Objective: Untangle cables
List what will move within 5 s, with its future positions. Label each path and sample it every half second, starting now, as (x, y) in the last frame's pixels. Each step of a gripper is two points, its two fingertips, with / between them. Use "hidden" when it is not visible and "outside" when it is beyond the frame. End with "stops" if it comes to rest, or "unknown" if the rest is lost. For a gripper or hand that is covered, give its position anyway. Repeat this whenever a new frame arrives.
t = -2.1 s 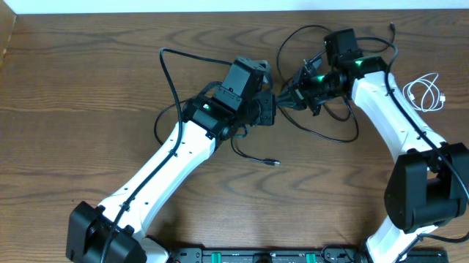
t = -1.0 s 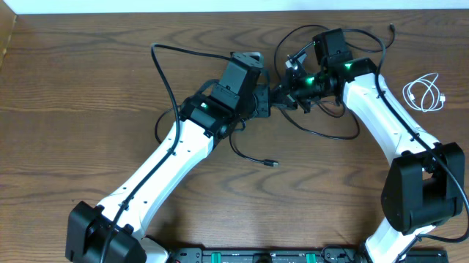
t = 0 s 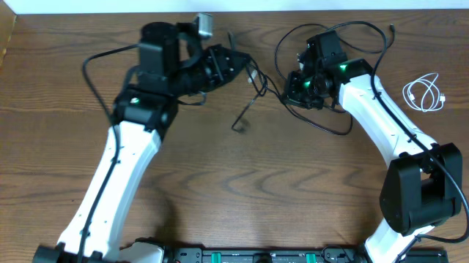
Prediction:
long black cable: (286, 73) (283, 80) (287, 85) (293, 89) (293, 90) (293, 91) (293, 91) (293, 90) (292, 88) (297, 88) (320, 81)
short black cable: (293, 104) (281, 105) (281, 111) (286, 118) (285, 120) (284, 121) (285, 121) (287, 120) (289, 119) (302, 115) (310, 106)
robot's left gripper: (247, 57)/(248, 57) (225, 50)/(226, 50) (235, 64)/(236, 64) (251, 76)/(252, 76) (246, 80)/(247, 80) (245, 80)/(246, 79) (245, 80)/(246, 79) (245, 80)/(246, 79) (243, 79)/(244, 79) (244, 79)/(244, 78) (232, 81)/(233, 80)
robot's right gripper: (285, 98)/(285, 98) (334, 97)/(334, 97) (294, 90)/(305, 92) (255, 88)/(259, 86) (248, 95)/(251, 92) (248, 97)/(250, 93) (242, 102)/(244, 97) (242, 100)/(243, 97) (247, 98)/(247, 98) (275, 94)/(275, 94) (318, 94)/(318, 94)

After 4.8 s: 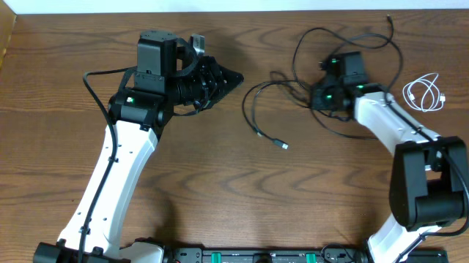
long black cable: (320, 80) (319, 82) (304, 86) (304, 86) (304, 86) (304, 86) (304, 86) (302, 88) (299, 91) stops
short black cable: (311, 106) (308, 106) (300, 110) (300, 110) (300, 110) (300, 110) (300, 110) (298, 111) (295, 115) stops
robot's left gripper: (243, 79)/(243, 78) (226, 89)/(238, 79) (238, 95)/(249, 86) (240, 95)/(246, 90) (245, 92)/(246, 91) (225, 83)/(235, 78) (228, 98)/(247, 84) (249, 92)/(250, 92) (248, 99)/(249, 99) stops
robot's right gripper: (314, 97)/(314, 97) (298, 98)/(298, 98) (277, 101)/(277, 101) (276, 100)/(276, 100) (277, 100)/(277, 100) (281, 99)/(281, 99) (277, 100)/(277, 100) (272, 100)/(272, 100) (267, 101)/(272, 99) (255, 111)/(259, 109) (258, 109)/(259, 109)

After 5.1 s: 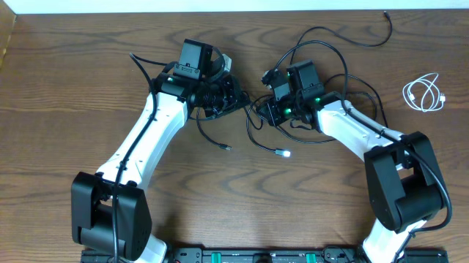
long black cable: (299, 91) (298, 89) (290, 88) (264, 99) (228, 82) (210, 73) (215, 96) (207, 101) (205, 102) (206, 105) (206, 108)
short black cable: (295, 115) (298, 113) (296, 108) (272, 119) (240, 112) (223, 109) (233, 119) (232, 120) (232, 121) (232, 121) (237, 137)
robot's left gripper: (249, 102)/(250, 101) (250, 103)/(251, 102) (228, 84)/(229, 84) (171, 75)/(172, 75) outside outside (165, 74)/(167, 73) (165, 103)/(166, 103) (164, 111)/(166, 111) (164, 103)/(165, 103) (164, 102)/(165, 101)
robot's right gripper: (258, 110)/(260, 109) (256, 106)/(258, 106) (284, 99)/(287, 99) (287, 99)/(290, 99) (286, 99)/(292, 99) (286, 100)/(292, 100) (279, 105)/(292, 105) (250, 105)/(264, 101) (216, 121)/(230, 113) (216, 128)/(231, 119) (236, 143)/(245, 138)

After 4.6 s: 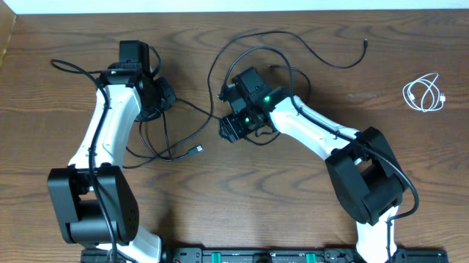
short black cable: (232, 121) (239, 141) (246, 162) (253, 183) (270, 174) (270, 174) (270, 174) (270, 174) (293, 167) (316, 165) (358, 145)
robot's right gripper: (222, 135)/(238, 126) (238, 142)/(242, 139) (242, 64)/(242, 64) outside (256, 73)/(283, 53) (222, 120)/(237, 105) (215, 138)/(225, 126) (220, 134)/(220, 134) (231, 80)/(231, 80) (283, 53)/(283, 53) outside

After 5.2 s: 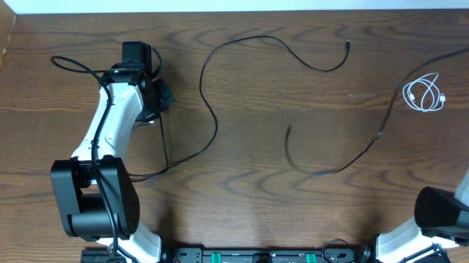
robot's left gripper: (158, 105)/(160, 105) (158, 105)/(160, 105) (158, 105)/(160, 105) (160, 102)/(161, 102) (185, 67)/(199, 62) (199, 70)/(201, 69) (189, 54)/(190, 54) (181, 45)/(204, 43) (196, 58)/(214, 62) (205, 60)/(206, 60) (186, 38)/(187, 38)
robot's right gripper: outside outside outside (409, 74)/(433, 94) (342, 72)/(370, 83) (313, 75)/(341, 82) (281, 83)/(313, 84) (267, 88)/(298, 85) (270, 86)/(302, 83) (271, 86)/(302, 83) (267, 84)/(296, 80)

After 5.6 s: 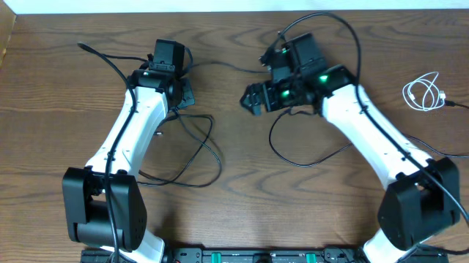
long black cable: (201, 130) (188, 130) (186, 130) (210, 134) (235, 142) (270, 132) (312, 109) (353, 86) (358, 90) (363, 93) (366, 95)
short black cable: (381, 140) (381, 140) (381, 140) (381, 140) (381, 140) (383, 131) (386, 117) (388, 102) stops
robot's left gripper: (169, 101)/(180, 98) (151, 108)/(175, 97) (128, 112)/(153, 91) stops
robot's right gripper: (240, 104)/(268, 97) (208, 136)/(236, 128) (198, 153)/(210, 150) (227, 120)/(227, 120) (265, 163)/(265, 163) (316, 127)/(316, 127) (344, 88)/(344, 88) (428, 72)/(428, 72) (419, 72)/(459, 87) stops

